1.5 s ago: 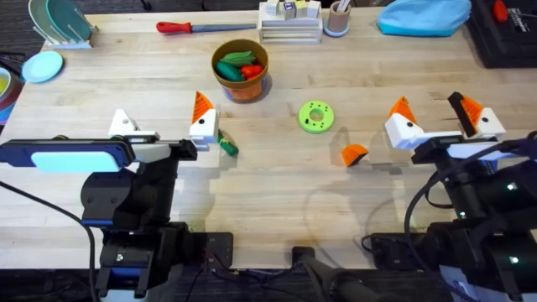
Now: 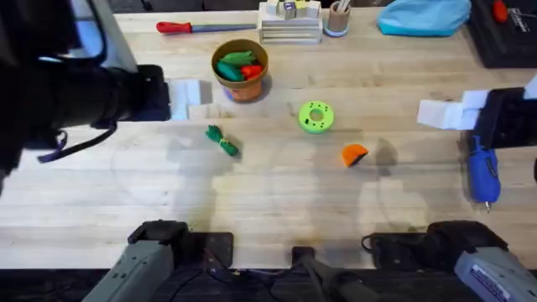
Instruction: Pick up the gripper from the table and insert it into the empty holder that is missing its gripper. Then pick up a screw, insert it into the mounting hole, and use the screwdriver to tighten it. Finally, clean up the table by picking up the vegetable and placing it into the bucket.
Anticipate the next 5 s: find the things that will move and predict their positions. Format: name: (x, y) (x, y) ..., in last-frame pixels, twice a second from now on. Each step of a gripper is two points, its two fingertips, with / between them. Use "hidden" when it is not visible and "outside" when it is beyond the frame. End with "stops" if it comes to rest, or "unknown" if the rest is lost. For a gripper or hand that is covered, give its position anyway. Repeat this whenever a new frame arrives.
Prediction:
robot's left gripper: (147, 93)/(197, 90) (200, 151)/(235, 138) (224, 140)/(224, 140) (233, 83)/(280, 89) (238, 57)/(291, 70) (249, 31)/(301, 63) (249, 104)/(287, 138) (251, 116)/(286, 145) stops
robot's right gripper: (423, 106)/(479, 103) (422, 108)/(476, 106) (422, 108)/(476, 105) (422, 108)/(476, 105) (422, 108)/(476, 105) (422, 108)/(476, 105) (422, 108)/(476, 105) (422, 108)/(476, 105) (422, 108)/(476, 105) (422, 108)/(476, 105) (366, 149)/(404, 140)

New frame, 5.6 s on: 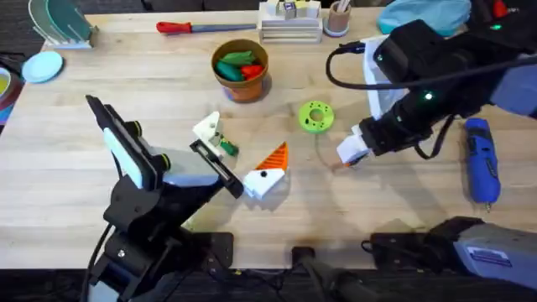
orange gripper finger with black pad: (354, 155) (354, 155) (350, 156) (344, 134) (321, 98) (278, 116) (251, 132) (241, 129) (235, 128) (228, 127) (226, 125)
robot's left gripper: (250, 115)/(285, 143) (249, 115)/(285, 143) (249, 115)/(285, 143) (249, 115)/(285, 143) (250, 115)/(285, 143) (257, 119)/(290, 152) (260, 120)/(292, 155) (258, 119)/(291, 153) (257, 118)/(290, 152) (253, 116)/(287, 148) (252, 116)/(287, 146)
robot's right gripper: (347, 159)/(372, 151) (349, 155)/(364, 150) (355, 153)/(358, 153) (359, 133)/(359, 133) (336, 94)/(336, 94) (293, 109)/(293, 109) (264, 132)/(264, 132) (256, 121)/(256, 121) (246, 126)/(246, 126) (232, 121)/(232, 121) (230, 121)/(230, 121)

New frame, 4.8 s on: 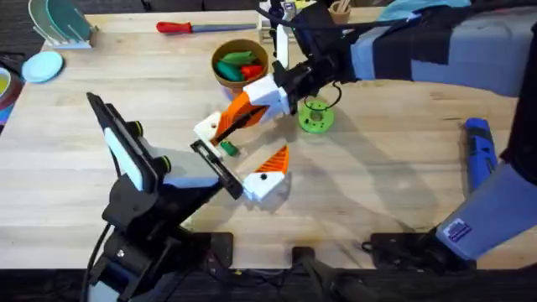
robot's right gripper: (231, 120)/(231, 120) (228, 120)/(228, 120) (226, 119)/(230, 124) (228, 112)/(235, 120) (230, 101)/(241, 116) (263, 73)/(282, 90) (299, 93)/(334, 82) (298, 119)/(317, 104) (301, 120)/(308, 113) (302, 122)/(309, 117) (304, 123)/(307, 120)

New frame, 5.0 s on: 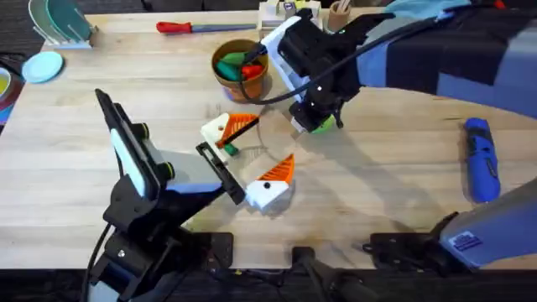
green ring with holes: (317, 117) (319, 111) (320, 106) (321, 99) (318, 107) (316, 112) stops
robot's right gripper: (304, 123)/(307, 120) (311, 119)/(311, 119) (313, 105)/(313, 105) (313, 102)/(313, 102) (308, 117)/(309, 116) (304, 118)/(311, 112) (308, 115)/(308, 115) (316, 83)/(316, 83) (277, 81)/(277, 81) (242, 113)/(242, 113) (227, 112)/(227, 112)

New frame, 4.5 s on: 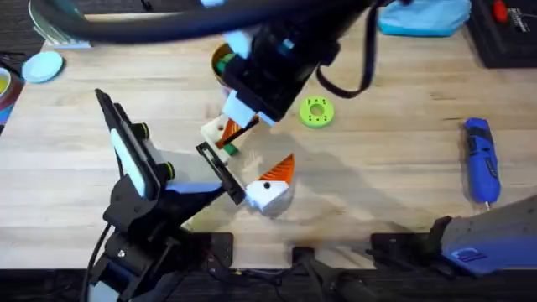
robot's right gripper: (242, 113)/(242, 113) (227, 112)/(227, 112) (222, 117)/(222, 117) (220, 116)/(220, 116) (217, 120)/(217, 120) (219, 121)/(219, 121) (220, 121)/(220, 121) (222, 125)/(222, 125) (213, 120)/(213, 120) (214, 122)/(214, 122) (212, 135)/(238, 100)

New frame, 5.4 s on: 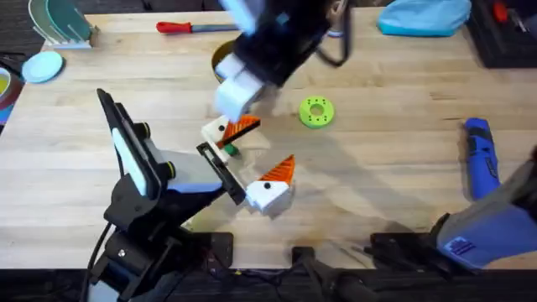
orange gripper finger with black pad: (237, 129) (237, 129) (240, 134) (244, 138) (248, 143) (250, 144) stops
small black screw: (222, 128) (222, 128) (225, 133) (229, 137) (232, 142) (234, 144) stops
robot's left gripper: (260, 121)/(292, 155) (260, 121)/(292, 155) (260, 121)/(292, 155) (260, 121)/(292, 155) (272, 133)/(279, 141) (275, 137)/(275, 137) stops
robot's right gripper: (239, 109)/(274, 72) (310, 67)/(353, 37) (358, 124)/(394, 103) (361, 165)/(381, 138) (359, 172)/(370, 138) (350, 150)/(366, 120) (406, 106)/(448, 111) (484, 128)/outside (466, 141)/(509, 140) (459, 149)/(498, 145) (459, 147)/(493, 144)

